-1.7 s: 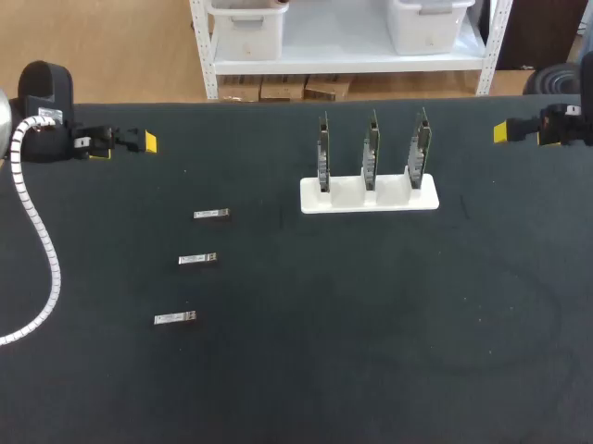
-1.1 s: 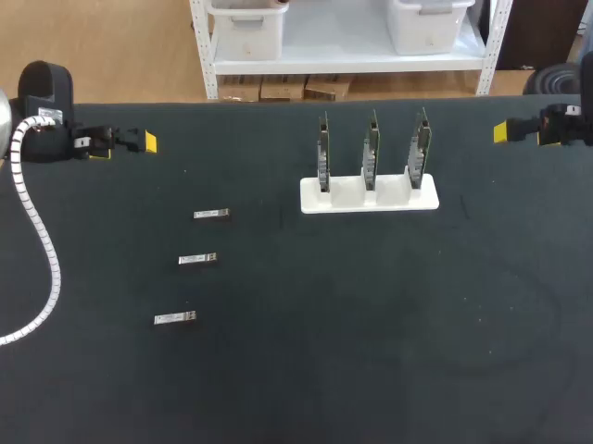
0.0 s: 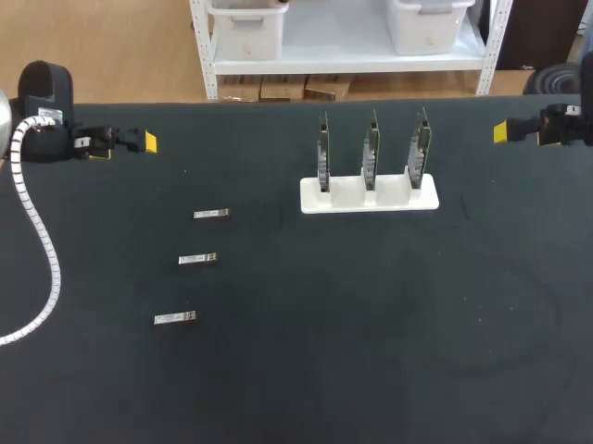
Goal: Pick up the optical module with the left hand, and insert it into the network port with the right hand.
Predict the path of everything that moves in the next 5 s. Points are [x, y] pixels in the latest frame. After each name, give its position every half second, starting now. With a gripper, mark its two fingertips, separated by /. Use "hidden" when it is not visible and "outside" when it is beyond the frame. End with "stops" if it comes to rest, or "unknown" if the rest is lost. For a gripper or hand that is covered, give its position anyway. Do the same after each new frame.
robot's left gripper: [109, 153]/[151, 147] [119, 148]/[159, 159] [122, 153]/[150, 189] [131, 155]/[160, 189] [153, 169]/[165, 219] [170, 158]/[168, 210] [176, 170]/[173, 220] [185, 187]/[181, 233] [194, 190]/[193, 234] [196, 194]/[195, 238] [197, 194]/[198, 237]

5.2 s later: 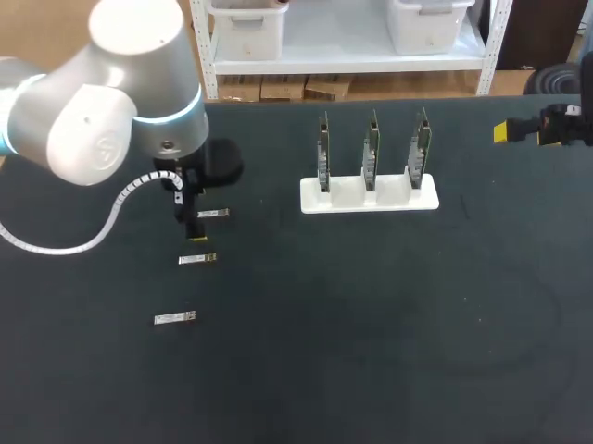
silver optical module: [211, 214] [211, 214] [211, 214] [211, 214] [211, 214] [212, 212] [217, 191] [216, 137] [205, 120] [230, 113] [247, 108]
robot's left gripper: [198, 194]/[199, 236] [201, 197]/[201, 237] [202, 196]/[203, 235] [200, 199]/[201, 238] [201, 199]/[202, 238] [203, 211]/[203, 224] [210, 195]/[211, 201] [203, 135]/[206, 140] [188, 133]/[191, 138] [227, 127]/[229, 132] [242, 119]/[245, 124]

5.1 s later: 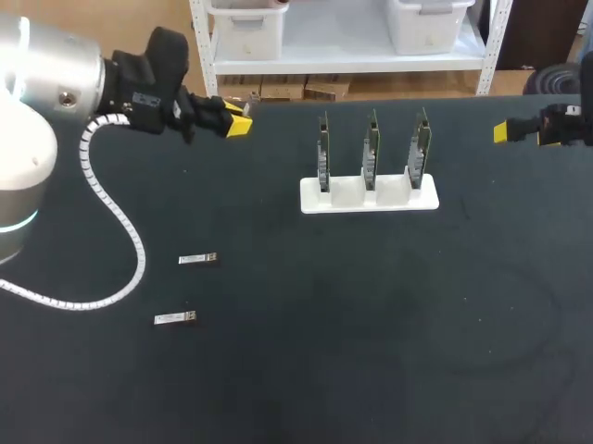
silver optical module: [248, 107] [261, 105] [299, 94] [313, 93] [325, 91] [331, 92] [330, 91] [332, 91] [329, 89] [331, 91] [330, 95]
robot's left gripper: [244, 120]/[246, 124] [261, 113]/[264, 118] [296, 103]/[299, 108] [309, 103]/[311, 108] [323, 105]/[324, 109] [329, 105]/[330, 109] [327, 102]/[328, 106] [329, 102]/[331, 106] [326, 101]/[328, 104] [327, 103]/[329, 106] [326, 107]/[328, 111]

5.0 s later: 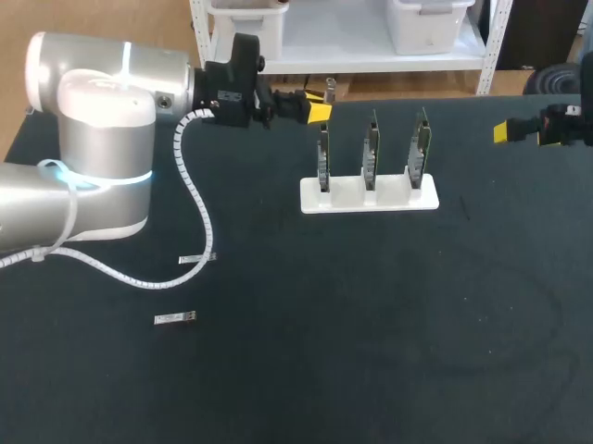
robot's right gripper: [498, 137]/[539, 140] [498, 137]/[539, 140] [498, 137]/[539, 140] [498, 137]/[539, 140] [498, 137]/[539, 140] [500, 132]/[540, 126] [469, 104]/[501, 83] [461, 98]/[486, 81] [450, 88]/[468, 63] [409, 83]/[413, 56] [392, 96]/[385, 71]

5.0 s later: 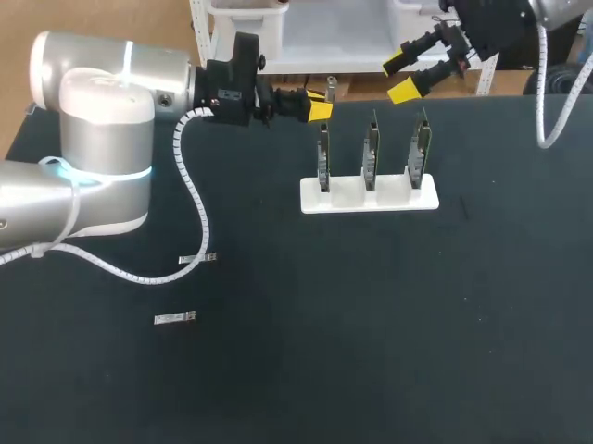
robot's right gripper: [392, 96]/[385, 71] [387, 93]/[383, 69] [369, 93]/[361, 64] [353, 92]/[343, 65] [344, 96]/[336, 69] [338, 103]/[330, 74] [333, 99]/[324, 70] [330, 102]/[320, 75] [332, 98]/[324, 74] [330, 88]/[328, 83] [331, 86]/[330, 82]

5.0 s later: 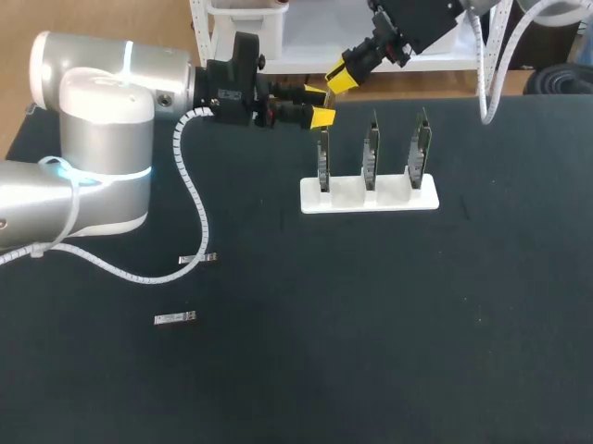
robot's left gripper: [325, 99]/[332, 116] [316, 89]/[327, 120] [290, 94]/[300, 131] [297, 102]/[306, 139] [299, 105]/[307, 142] stops

